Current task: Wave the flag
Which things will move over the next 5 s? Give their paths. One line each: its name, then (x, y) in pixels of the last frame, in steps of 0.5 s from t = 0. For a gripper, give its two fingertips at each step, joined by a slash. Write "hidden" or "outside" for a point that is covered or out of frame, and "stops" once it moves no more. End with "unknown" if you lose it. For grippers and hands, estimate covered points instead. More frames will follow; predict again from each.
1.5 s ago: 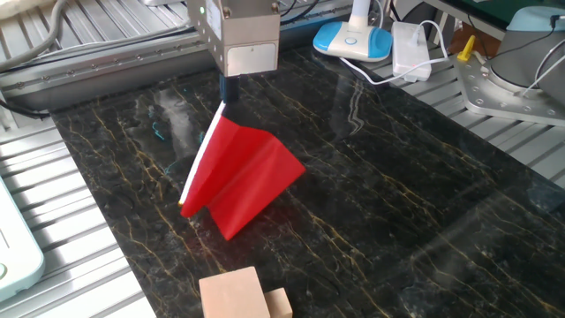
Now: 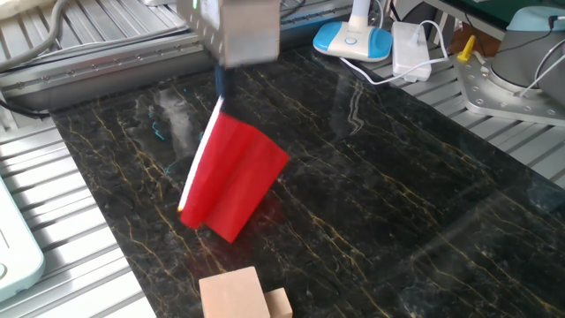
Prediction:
red flag with white pole: (231, 171) (253, 144) (275, 118) (283, 114) (271, 124) (267, 112) (279, 85) (315, 59) (271, 47) (193, 15) (178, 48)
gripper: (229, 91)/(227, 88) (263, 36)/(261, 34) (295, 8)/(291, 6) (301, 4)/(298, 2) (281, 10)/(277, 8) (278, 11)/(274, 8) outside outside outside outside outside

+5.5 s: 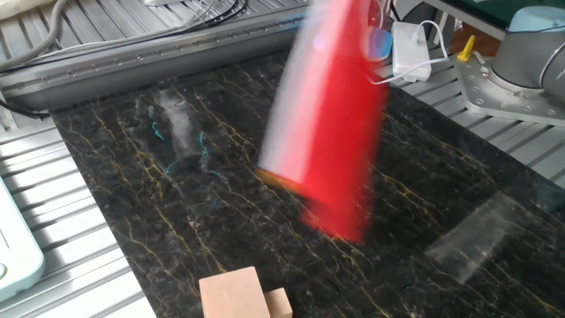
red flag with white pole: (328, 113) (490, 133) (318, 90) (226, 50) (286, 69) (382, 86) (381, 72) (350, 51) (320, 55) (290, 79) (252, 101)

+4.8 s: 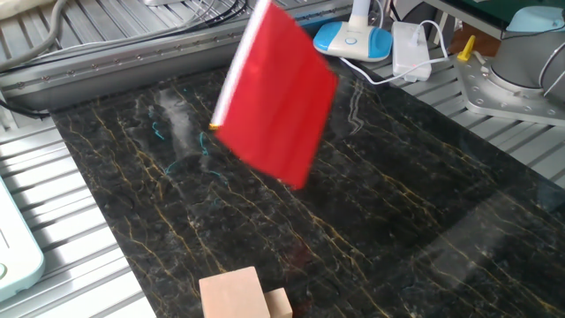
red flag with white pole: (275, 92) (218, 116) (172, 135) (178, 146) (184, 156) (190, 167) (183, 172) (174, 178) (186, 196) (197, 214) (200, 217)
gripper: outside outside (173, 10)/(169, 7) (148, 54)/(144, 51) (189, 67)/(185, 64) (196, 67)/(192, 64) (183, 76)/(179, 73) (179, 81)/(176, 78) (187, 80)/(175, 72) (196, 78)/(170, 62) (206, 56)/(178, 40)

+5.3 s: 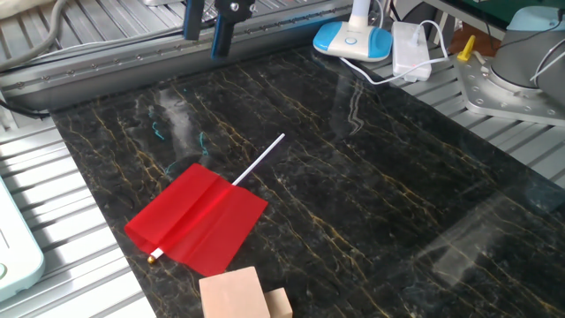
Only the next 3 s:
gripper: (202, 42)/(198, 39) (206, 33)/(203, 30) (205, 27)/(202, 24) (204, 33)/(201, 30) (210, 48)/(207, 45) stops

